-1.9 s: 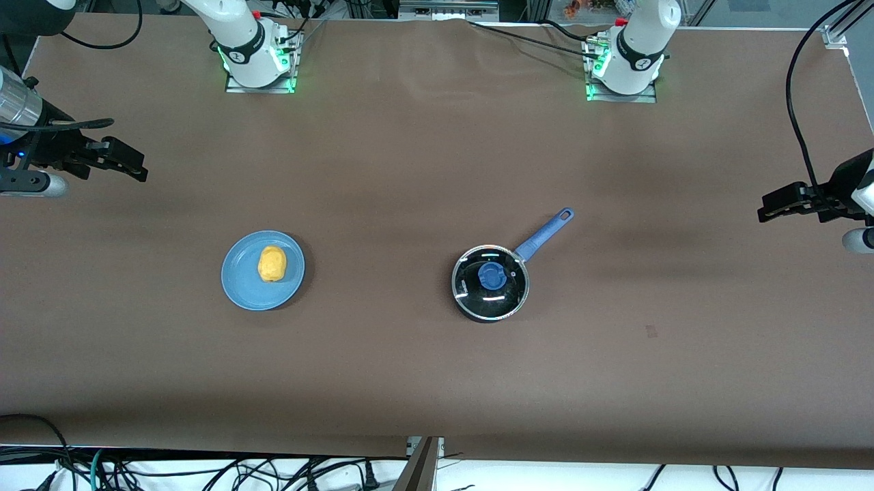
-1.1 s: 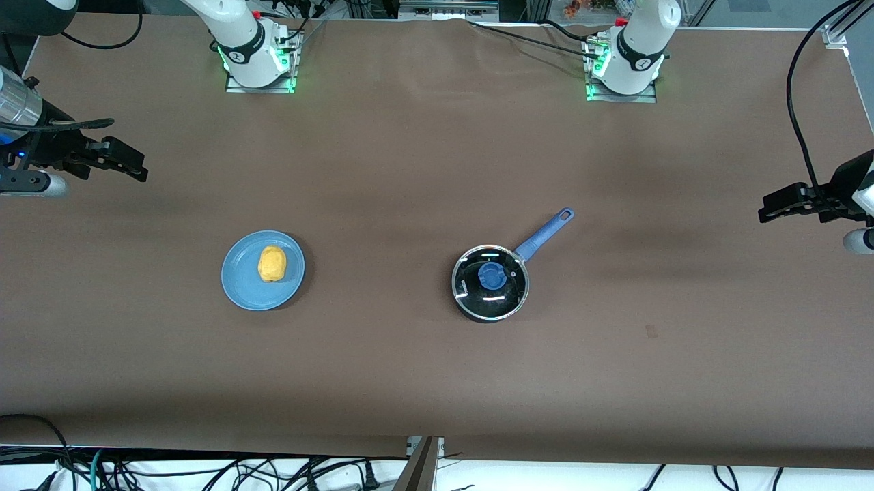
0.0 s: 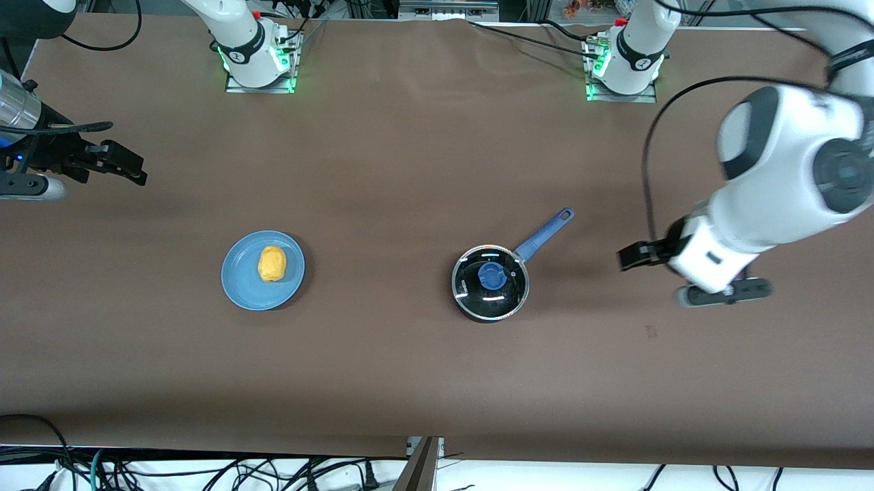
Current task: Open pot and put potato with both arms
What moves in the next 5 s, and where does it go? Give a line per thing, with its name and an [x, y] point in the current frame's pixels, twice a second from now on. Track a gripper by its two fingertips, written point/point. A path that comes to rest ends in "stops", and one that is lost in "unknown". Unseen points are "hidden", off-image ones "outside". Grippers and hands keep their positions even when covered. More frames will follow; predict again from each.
glass lid with blue knob: [490, 281] [490, 281] [490, 281] [490, 281] [490, 281] [488, 282] [488, 282] [535, 287] [607, 294] [678, 295] [705, 289]
robot's left gripper: [625, 264]/[672, 259] [542, 275]/[585, 268] [489, 283]/[530, 277] [478, 285]/[518, 278] [473, 284]/[511, 275] [474, 282]/[505, 275] [477, 280]/[502, 274] [487, 277]/[513, 270] [585, 297]/[615, 297] [681, 290]/[710, 299] [716, 288]/[742, 299]
robot's right gripper: [89, 178]/[142, 180] [89, 178]/[142, 181] [89, 178]/[141, 181] [89, 178]/[141, 181] [90, 179]/[142, 181] [108, 192]/[158, 195] [111, 196]/[161, 198] [129, 200]/[178, 200] [206, 237]/[249, 234] [237, 257]/[275, 255] [244, 257]/[280, 255]

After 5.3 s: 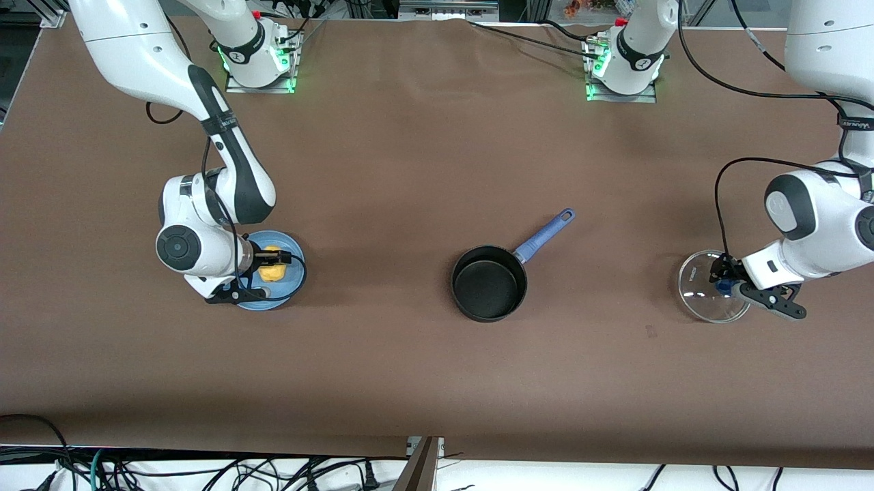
yellow potato: [272, 263] [272, 263] [288, 259] [367, 241] [454, 237] [488, 259] [486, 290] [483, 302] stops
robot's left gripper: [714, 280]/[738, 290] [703, 274]/[725, 283] [702, 274]/[738, 288] [724, 259]/[766, 270] [734, 228]/[785, 233] [773, 197]/[832, 201] [763, 195]/[820, 195] [757, 197]/[814, 196] stops
robot's right gripper: [248, 261]/[283, 260] [258, 261]/[284, 261] [275, 257]/[296, 258] [359, 226]/[380, 235] [449, 230]/[466, 243] [485, 245]/[500, 258] [465, 257]/[490, 278] [410, 266]/[443, 285] [278, 252]/[319, 263] [185, 208]/[228, 215] [147, 172]/[192, 177]

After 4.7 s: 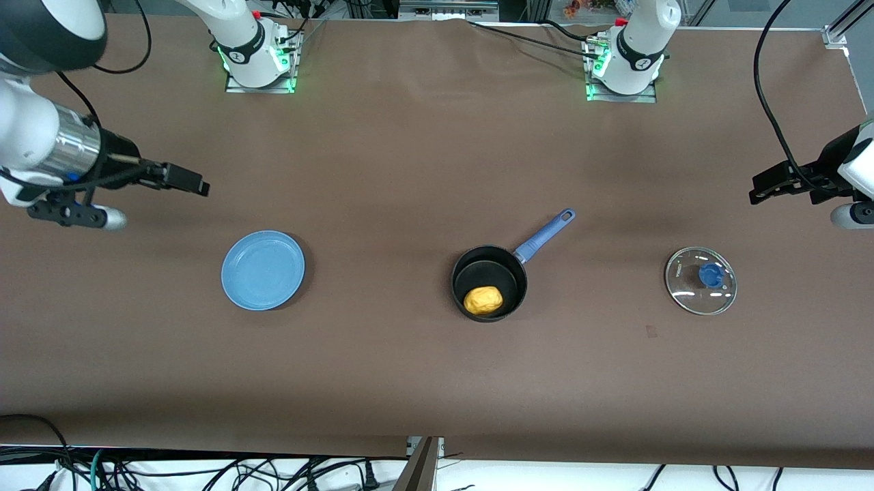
robot's right gripper: [162, 185]/[205, 191] [143, 172]/[188, 177] [126, 175]/[173, 178] [103, 173]/[151, 174] [93, 156]/[145, 153] stops

